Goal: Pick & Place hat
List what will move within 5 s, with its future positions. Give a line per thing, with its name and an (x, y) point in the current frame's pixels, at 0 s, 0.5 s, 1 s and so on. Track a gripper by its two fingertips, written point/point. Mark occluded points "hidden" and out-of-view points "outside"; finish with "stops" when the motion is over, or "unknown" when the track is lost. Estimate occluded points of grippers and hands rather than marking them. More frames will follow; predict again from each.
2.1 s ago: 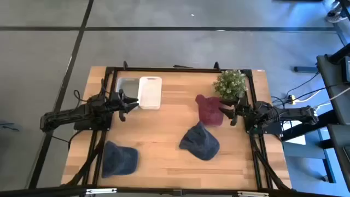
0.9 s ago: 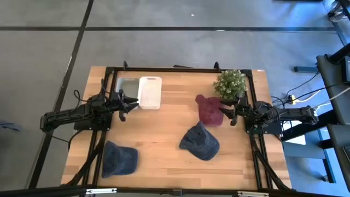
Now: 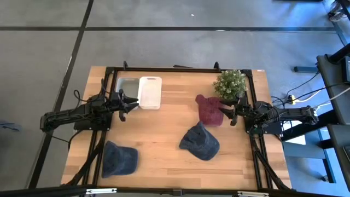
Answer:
robot's left gripper: (139, 100)/(139, 104) (139, 100)/(139, 104) (139, 100)/(139, 104) (139, 100)/(139, 104) (139, 100)/(139, 104) (139, 100)/(139, 103) (138, 99)/(139, 102) (139, 102)/(138, 107) (140, 107)/(138, 114) (131, 130)/(131, 136) (115, 146)/(114, 151)
robot's right gripper: (218, 108)/(220, 102) (218, 108)/(220, 102) (218, 108)/(220, 102) (218, 108)/(220, 102) (218, 108)/(220, 102) (219, 107)/(220, 101) (219, 103)/(221, 97) (219, 103)/(221, 97) (218, 104)/(220, 98) (218, 103)/(220, 98) (219, 100)/(222, 96)

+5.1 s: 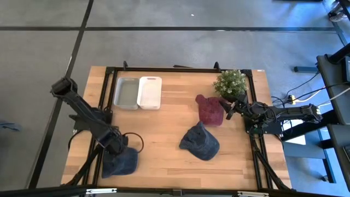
navy blue cap: (119, 160) (129, 139) (140, 119) (145, 95) (146, 83) (140, 71) (135, 75) (130, 83) (124, 86) (120, 87) (120, 88)
robot's left gripper: (115, 146)/(114, 151) (114, 148)/(114, 150) (136, 132)/(136, 132) (136, 88)/(136, 88) (139, 74)/(139, 74) (134, 68)/(134, 68) (127, 68)/(127, 68) (124, 77)/(124, 77) (116, 80)/(116, 80) (111, 81)/(111, 81) (114, 81)/(114, 82)

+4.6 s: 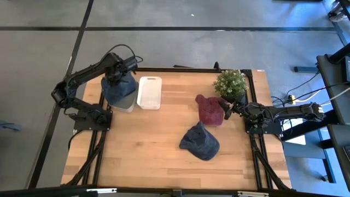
robot's left gripper: (112, 82)/(112, 82) (114, 81)/(114, 83) (113, 76)/(116, 79) (103, 87)/(109, 89) (104, 90)/(110, 90) (102, 89)/(108, 89) (102, 90)/(108, 89) (104, 90)/(110, 89) (107, 88)/(112, 87) (108, 83)/(114, 83) (115, 90)/(120, 91)

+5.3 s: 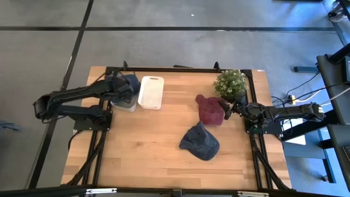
navy blue cap: (123, 88) (122, 88) (122, 87) (123, 87) (124, 87) (123, 88) (123, 89) (122, 84) (120, 80) (121, 81) (121, 85)
robot's left gripper: (118, 92)/(122, 94) (117, 94)/(121, 96) (117, 95)/(118, 96) (121, 93)/(121, 93) (122, 92)/(123, 93) (122, 93)/(122, 93) (119, 92)/(119, 92) (116, 84)/(116, 84) (120, 71)/(120, 71) (121, 76)/(121, 76) (115, 84)/(115, 84)

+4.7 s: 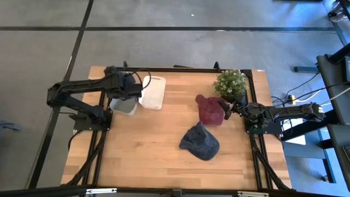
maroon cap: (211, 110) (211, 110) (211, 110) (211, 110) (211, 110) (211, 110) (211, 110) (211, 110) (211, 110) (211, 109) (204, 106)
robot's left gripper: (119, 79)/(119, 79) (113, 90)/(113, 90) (119, 95)/(119, 95) (119, 90)/(121, 92) (152, 93)/(153, 95) (168, 103)/(169, 106) (168, 104)/(168, 107) stops
robot's right gripper: (218, 101)/(221, 96) (218, 101)/(221, 96) (218, 101)/(221, 96) (218, 101)/(221, 96) (215, 107)/(217, 102) (211, 109)/(214, 102) (208, 112)/(213, 107) (204, 109)/(209, 105) (204, 111)/(210, 107) (202, 111)/(207, 107) (202, 107)/(202, 107)

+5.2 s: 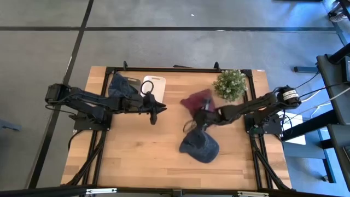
maroon cap: (200, 103) (186, 117) (181, 115) (178, 115) (177, 115) (173, 111) (164, 102) (154, 92) (150, 89) stops
robot's left gripper: (166, 106)/(167, 108) (166, 107)/(167, 110) (166, 110)/(167, 114) (168, 109)/(168, 113) (168, 113)/(167, 116) (168, 112)/(167, 113) (163, 98)/(163, 99) (153, 79)/(154, 80) (155, 81)/(156, 81) (153, 78)/(155, 80) (150, 74)/(154, 77)
robot's right gripper: (193, 112)/(193, 112) (183, 127)/(183, 127) (176, 127)/(176, 126) (173, 127)/(173, 127) (173, 127)/(173, 126) (172, 131)/(172, 128) (184, 118)/(185, 113) (201, 114)/(204, 110) (200, 115)/(202, 111) stops

